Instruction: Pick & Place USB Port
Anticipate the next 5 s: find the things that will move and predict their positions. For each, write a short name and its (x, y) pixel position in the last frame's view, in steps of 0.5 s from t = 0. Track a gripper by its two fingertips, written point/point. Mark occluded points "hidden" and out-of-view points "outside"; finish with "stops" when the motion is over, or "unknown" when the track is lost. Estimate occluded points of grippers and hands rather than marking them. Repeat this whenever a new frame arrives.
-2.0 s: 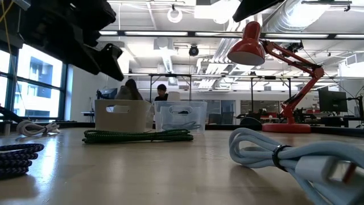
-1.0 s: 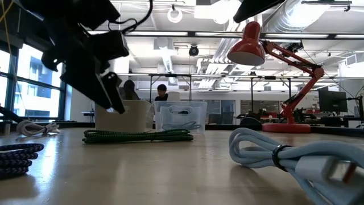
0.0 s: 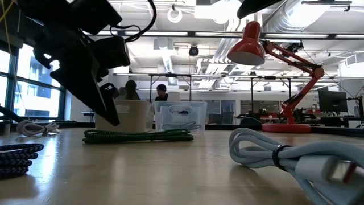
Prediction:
green braided cable: (138, 136) (142, 135) (146, 134) (148, 124) (144, 82) (141, 40) (140, 7) (142, 7) (142, 8) (137, 4) (159, 12)
robot's left gripper: (115, 124)/(99, 113) (115, 136)/(98, 127) (122, 141)/(115, 142) (134, 121)/(133, 121) (143, 22)/(143, 22) (135, 14)/(134, 14) (140, 9)/(140, 9) (143, 9)/(143, 9) (143, 10)/(143, 10) outside/(140, 0) outside
robot's right gripper: (239, 16)/(239, 17) (239, 15)/(240, 16) (243, 10)/(243, 12) outside/(246, 1) (240, 3)/(240, 5) outside outside outside outside outside (190, 4)/(191, 4)

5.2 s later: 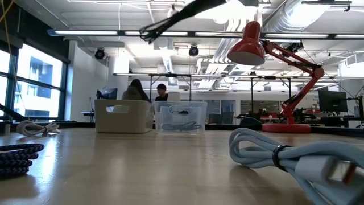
green braided cable: (175, 19) (186, 58) (190, 75) (186, 80) (182, 95) (181, 101) (180, 106) (177, 106) (176, 108) (179, 114) (181, 118)
robot's left gripper: outside outside outside outside outside outside outside outside (101, 7)/(97, 7) (99, 8)/(96, 8) (97, 8)/(93, 8)
robot's right gripper: (191, 15)/(192, 15) (199, 50)/(200, 50) (204, 71)/(205, 71) (199, 71)/(200, 71) (192, 90)/(194, 90) (195, 90)/(196, 90) (191, 88)/(193, 88) (186, 85)/(189, 86) (178, 85)/(181, 87) (172, 77)/(176, 79) (188, 26)/(186, 35)

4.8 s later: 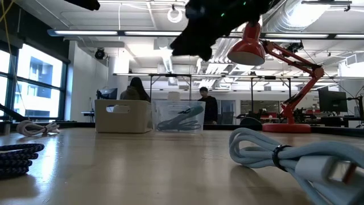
pink cable with black strap: hidden hidden hidden hidden hidden hidden hidden hidden (324, 108) (207, 28) (182, 45)
robot's left gripper: (98, 8)/(94, 8) (96, 8)/(92, 8) (95, 16)/(92, 16) (94, 28)/(90, 29) (99, 32)/(95, 33) (102, 33)/(98, 33) (101, 31)/(97, 31) (98, 36)/(93, 37) (95, 46)/(90, 47) (82, 56)/(77, 57) (81, 59)/(78, 61)
robot's right gripper: (171, 47)/(172, 53) (248, 24)/(240, 35) (310, 22)/(297, 36) outside outside outside outside outside (299, 97)/(298, 97) (190, 5)/(190, 5) (169, 35)/(170, 35)

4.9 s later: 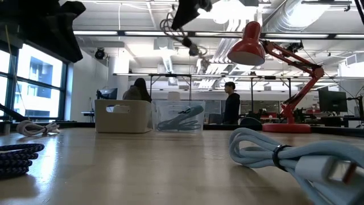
pink cable with black strap: (183, 39) (175, 69) (171, 78) (178, 86) (180, 99) (170, 106) stops
robot's left gripper: (81, 58)/(78, 60) (81, 59)/(78, 61) (80, 60)/(77, 62) (80, 60)/(77, 62) (73, 73)/(70, 75) (72, 76)/(69, 78) (83, 59)/(80, 61) (65, 52)/(63, 53) (64, 50)/(60, 49) (65, 52)/(62, 53) (62, 63)/(56, 66)
robot's right gripper: (174, 29)/(174, 29) (166, 55)/(167, 55) (163, 64)/(163, 64) (170, 72)/(170, 72) (174, 85)/(176, 85) (168, 81)/(174, 83) (159, 30)/(161, 37) (183, 1)/(181, 9) (197, 7)/(194, 12) (207, 13)/(204, 18) (212, 6)/(208, 11)

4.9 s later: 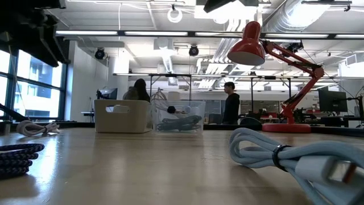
white coiled cable: (38, 129) (38, 129) (38, 129) (38, 129) (38, 129) (38, 129) (42, 128) (77, 101) (104, 73) hidden hidden
robot's left gripper: (64, 61)/(58, 65) (45, 71)/(44, 70) (44, 91)/(50, 93) (30, 109)/(38, 112) (38, 121)/(44, 121) (34, 130)/(36, 131) (39, 135)/(38, 135) (76, 105)/(75, 105) (110, 68)/(110, 69) (120, 79)/(122, 81) (126, 88)/(127, 91)
robot's right gripper: (211, 5)/(207, 11) (218, 43)/(213, 43) (224, 57)/(218, 57) (230, 54)/(222, 55) (232, 53)/(223, 54) (233, 53)/(224, 54) (232, 52)/(223, 53) (235, 49)/(226, 50) (235, 49)/(226, 50) (240, 50)/(230, 51) (242, 56)/(232, 56)

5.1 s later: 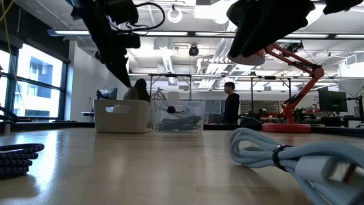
robot's left gripper: (127, 86)/(128, 87) (128, 75)/(123, 69) (118, 67)/(106, 60) (111, 58)/(96, 53) (109, 55)/(95, 50) (112, 59)/(99, 57) (116, 59)/(104, 58) stops
robot's right gripper: (243, 55)/(233, 55) (284, 16)/(260, 31) outside (285, 57)/(254, 64) (296, 73)/(262, 70) (315, 80)/(274, 74) (280, 79)/(247, 73) (256, 106)/(221, 97) (285, 78)/(246, 74) (327, 79)/(269, 74) (344, 101)/(278, 95)

